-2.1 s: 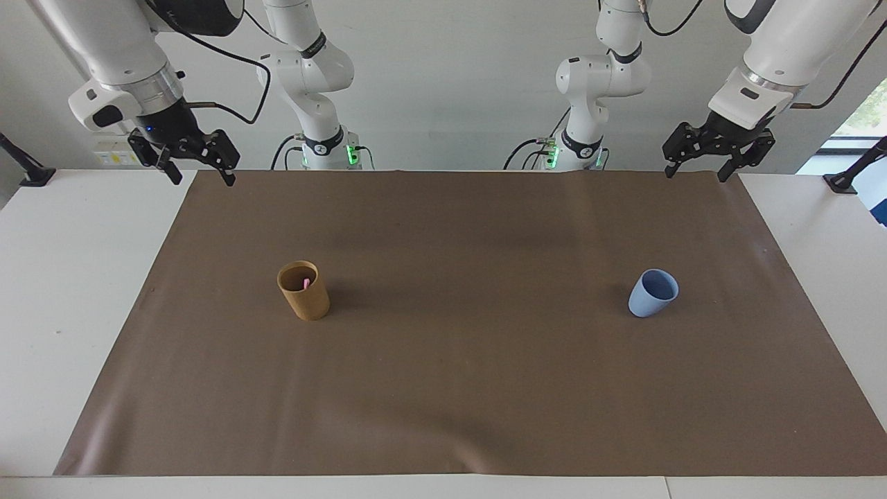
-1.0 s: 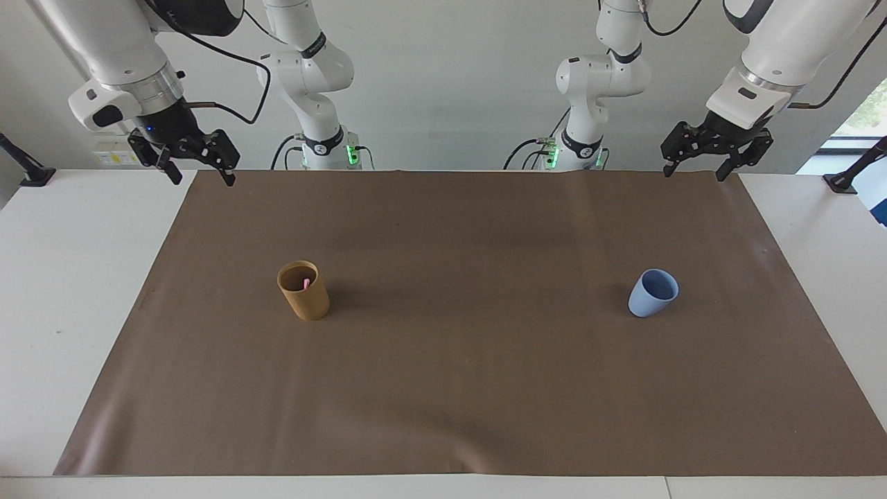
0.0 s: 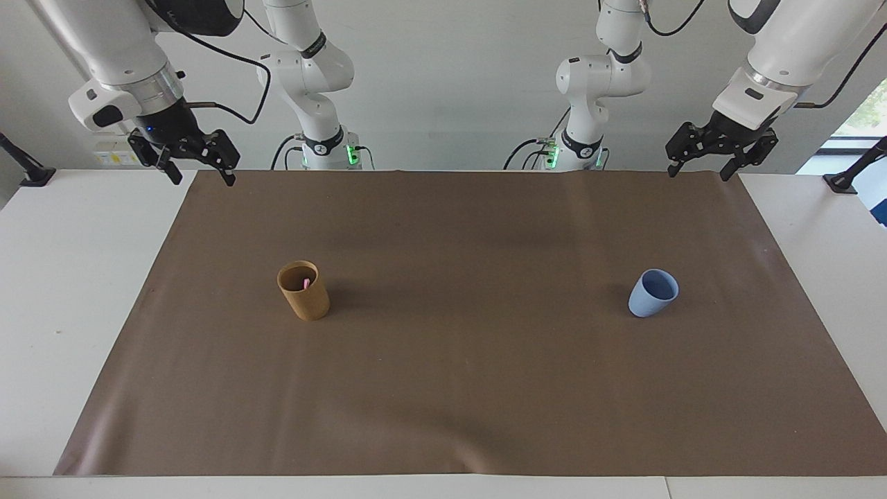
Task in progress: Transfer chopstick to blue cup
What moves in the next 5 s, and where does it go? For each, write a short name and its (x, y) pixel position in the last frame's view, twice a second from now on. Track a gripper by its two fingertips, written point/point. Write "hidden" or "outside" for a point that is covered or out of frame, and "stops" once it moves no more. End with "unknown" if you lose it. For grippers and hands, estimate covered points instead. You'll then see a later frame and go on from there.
blue cup: (653, 292) (653, 292) (653, 292) (653, 292) (653, 292) (653, 292) (653, 292) (649, 290) (632, 284) (552, 271) (487, 254)
robot's left gripper: (675, 174)/(724, 176) (677, 178)/(726, 181) (688, 187)/(738, 189) (680, 233)/(728, 235) (660, 271)/(703, 273) (664, 286)/(705, 286) (658, 293)/(695, 293) (664, 295)/(674, 296) (653, 287)/(655, 287) (569, 274)/(571, 274) (500, 256)/(502, 257)

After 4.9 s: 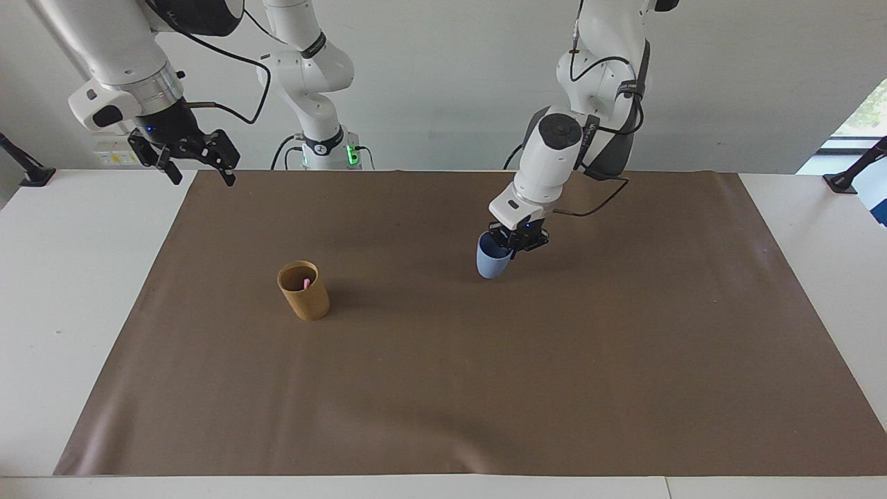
blue cup: (493, 255) (466, 250) stops
pink chopstick: (305, 294) (305, 294) (305, 294) (305, 294) (305, 294) (305, 294) hidden hidden (297, 271) (310, 231) (405, 214)
robot's left gripper: (508, 258)/(510, 258) (474, 251)/(475, 252) (462, 251)/(486, 255) (488, 240)/(526, 245) (595, 223)/(640, 232) (658, 190)/(709, 197) (660, 175)/(711, 182) stops
robot's right gripper: (180, 181)/(230, 182) (175, 182)/(225, 183) (173, 192)/(224, 193) (208, 237)/(258, 222) (266, 286)/(310, 262) (282, 297)/(324, 272) (297, 296)/(315, 285) (301, 292)/(305, 290) (280, 265)/(284, 263) (287, 226)/(291, 224) (399, 206)/(404, 204)

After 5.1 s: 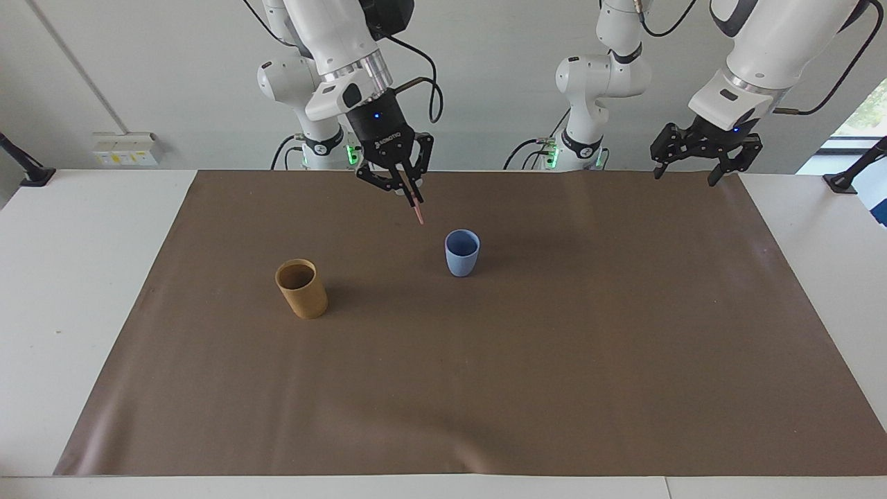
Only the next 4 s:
pink chopstick: (419, 212) (457, 226) (463, 239) (463, 251) stops
robot's right gripper: (413, 204)/(417, 202) (461, 215)/(465, 214) (474, 236)/(478, 234) (464, 247)/(479, 241) (436, 248)/(479, 232) (334, 217)/(385, 208) (249, 186)/(299, 186) (197, 170)/(246, 171) (190, 174)/(242, 174)

